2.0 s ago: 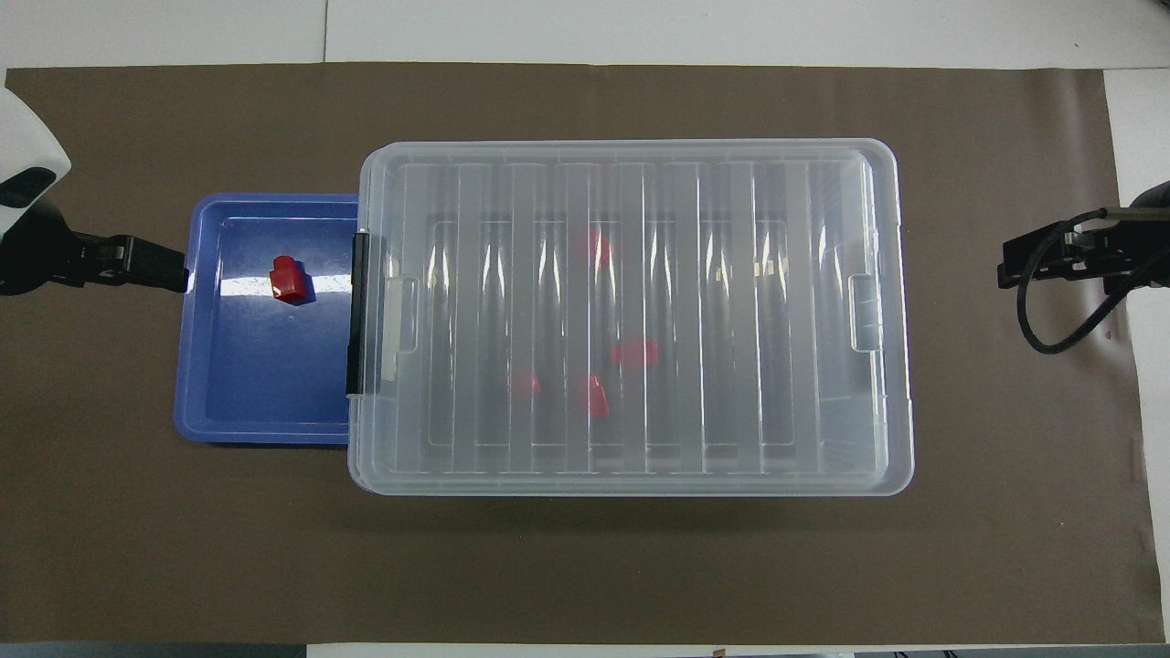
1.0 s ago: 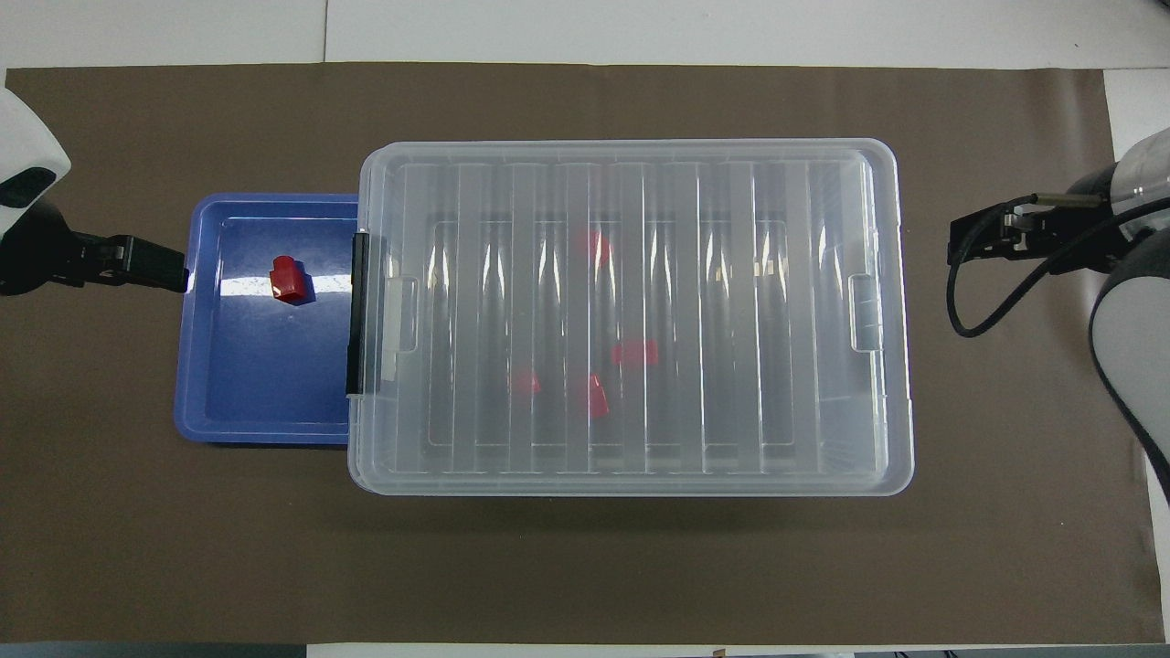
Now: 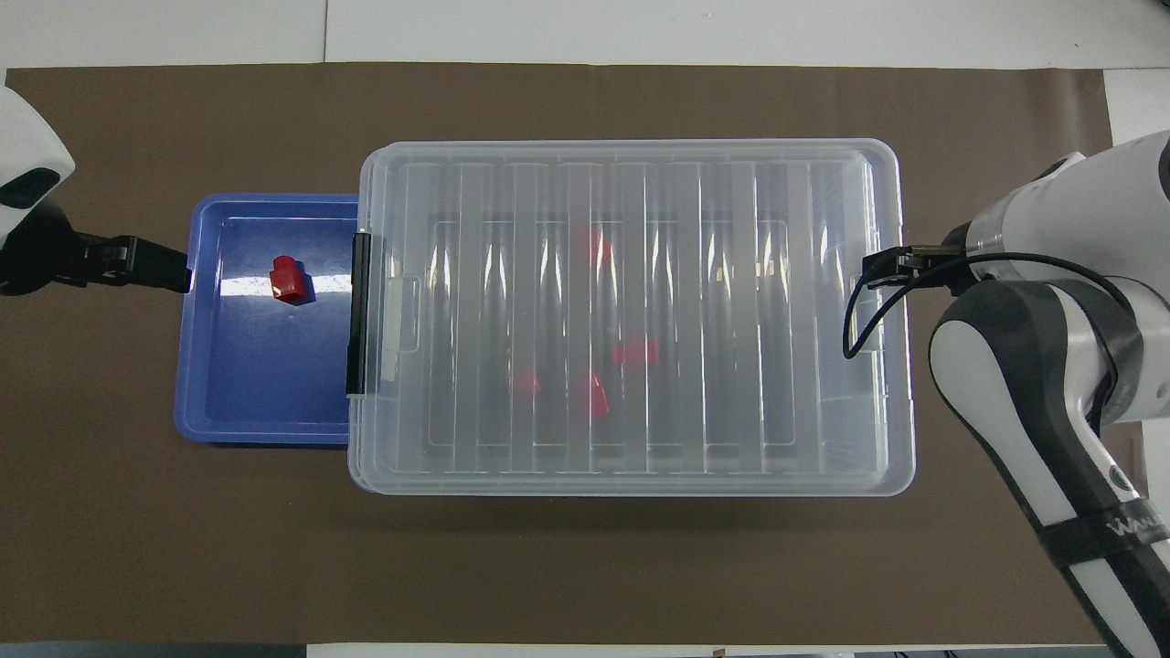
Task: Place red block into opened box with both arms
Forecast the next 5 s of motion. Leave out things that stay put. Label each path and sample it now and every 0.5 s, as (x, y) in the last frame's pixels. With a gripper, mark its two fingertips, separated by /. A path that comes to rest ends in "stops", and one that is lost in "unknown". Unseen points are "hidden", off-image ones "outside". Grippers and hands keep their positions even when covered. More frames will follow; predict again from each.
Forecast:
clear ribbed plastic lid: (636, 316) (676, 316) (733, 318) (781, 318) (815, 319) (838, 320) (849, 320) stops
red block: (287, 280) (287, 280) (287, 280) (287, 280) (287, 280) (287, 280) (289, 280) (274, 267) (298, 264) (422, 278) (490, 288)
robot's left gripper: (175, 277)/(77, 273) (177, 273)/(78, 269) (217, 261)/(129, 257) (278, 268)/(205, 266) (306, 268)/(241, 276) (314, 281)/(252, 291) (301, 278)/(274, 282) (280, 265)/(256, 269) (291, 266)/(260, 267) (436, 282)/(407, 282) (493, 287)/(468, 288)
robot's right gripper: (950, 284)/(873, 278) (997, 287)/(921, 289) (1045, 282)/(969, 291) (1110, 287)/(1034, 299) (1140, 286)/(1063, 301) (1165, 288)/(1088, 305) outside/(1102, 308) outside/(1104, 293) (1154, 278)/(1061, 288) (1130, 288)/(1035, 294) (1129, 288)/(1035, 294)

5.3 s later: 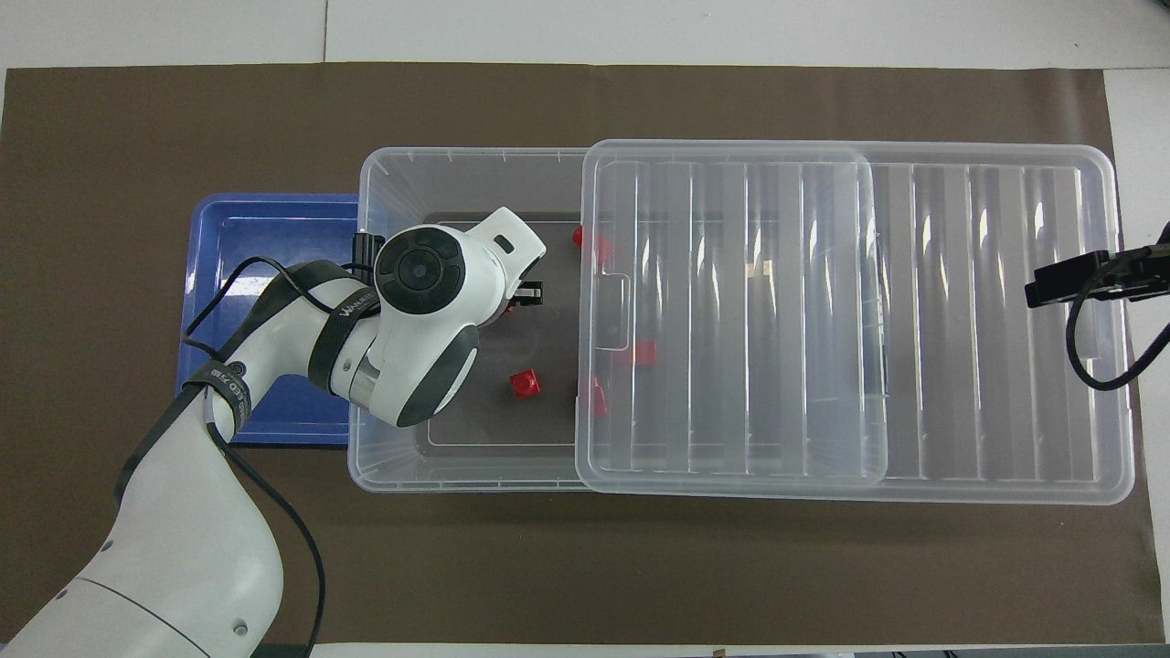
clear ribbed plastic lid: (850, 320) (850, 320) (850, 320) (850, 320) (850, 320) (850, 320) (850, 320) (813, 317) (757, 314) (704, 315) (676, 316)
robot's left gripper: (508, 291)/(485, 291) (506, 284)/(470, 285) (508, 274)/(438, 277) (431, 273)/(349, 276) (303, 253)/(219, 257) (191, 238)/(102, 241) (137, 238)/(39, 242) (149, 264)/(53, 266) (151, 268)/(56, 269) (146, 272)/(51, 272) (137, 272)/(39, 272)
robot's right gripper: (1129, 289)/(1034, 294) (1128, 289)/(1034, 295) (1128, 290)/(1033, 295) (1114, 284)/(1066, 289) (1166, 285)/(1165, 285) (1148, 290)/(1147, 290) (1129, 298)/(1128, 298) (1084, 289)/(1083, 289) (1027, 281)/(1026, 281) (976, 282)/(975, 282) (944, 284)/(943, 284)

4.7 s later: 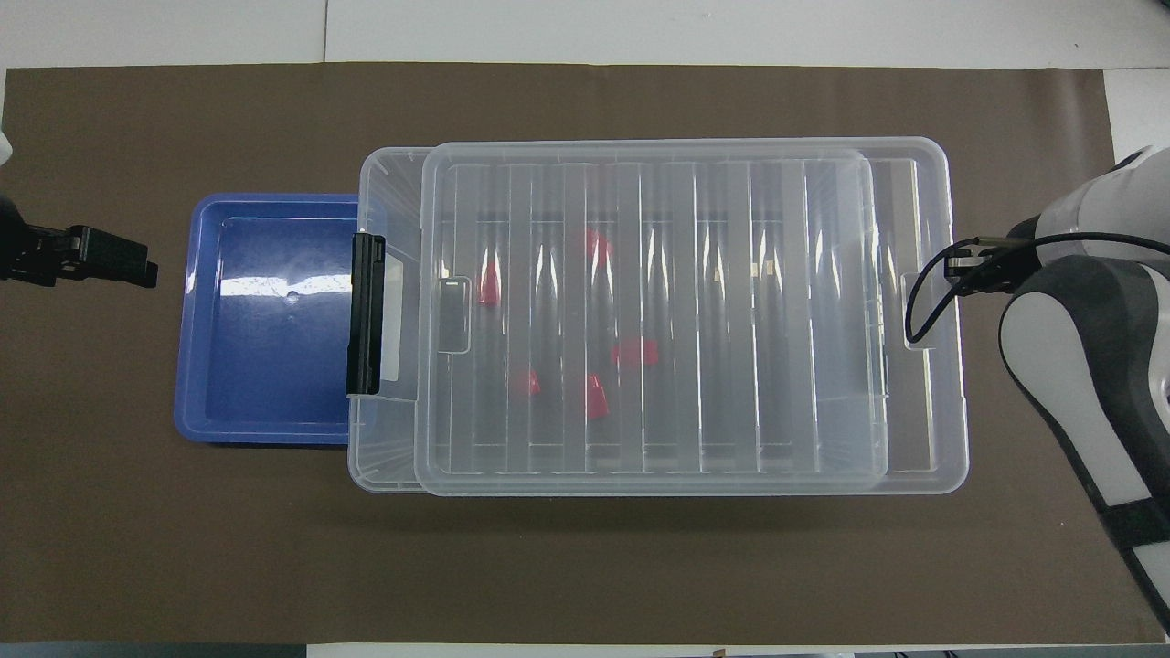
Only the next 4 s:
clear ribbed plastic lid: (689, 316) (663, 316) (638, 316) stops
robot's left gripper: (140, 272)/(43, 272) (135, 272)/(37, 272) (134, 272)/(36, 272) (134, 273)/(36, 272) (124, 279)/(24, 276) (119, 281)/(17, 278) stops
robot's right gripper: (958, 284)/(957, 284) (933, 285)/(933, 285) (911, 287)/(910, 287) (908, 289)/(907, 289) (907, 290)/(906, 289) (966, 288)/(965, 288) (1092, 298)/(1053, 293) (1135, 285)/(1037, 272) (1127, 283)/(1028, 271)

